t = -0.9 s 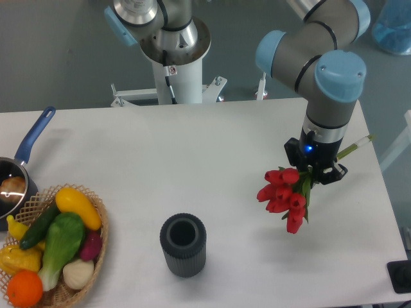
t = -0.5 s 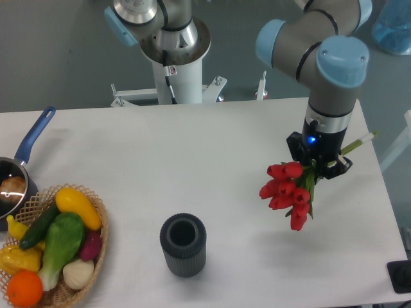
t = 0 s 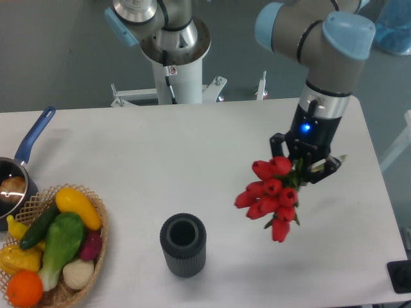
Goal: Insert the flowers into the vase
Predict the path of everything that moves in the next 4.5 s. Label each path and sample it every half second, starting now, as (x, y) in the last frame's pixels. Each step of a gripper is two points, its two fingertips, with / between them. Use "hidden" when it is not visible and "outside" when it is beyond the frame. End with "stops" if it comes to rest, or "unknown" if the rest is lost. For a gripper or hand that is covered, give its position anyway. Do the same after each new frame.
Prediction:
red tulip bouquet: (275, 193) (226, 193) (198, 174) (188, 169) (187, 183) (184, 201) (173, 225) (171, 241) (177, 243) (180, 244)
gripper: (293, 188)/(293, 188) (235, 201)/(235, 201) (190, 189)/(190, 189) (187, 191)/(187, 191) (181, 206)/(181, 206) (181, 212)/(181, 212) (171, 232)/(171, 232) (172, 244)/(171, 243) (180, 249)/(171, 239) (219, 250)/(186, 218)

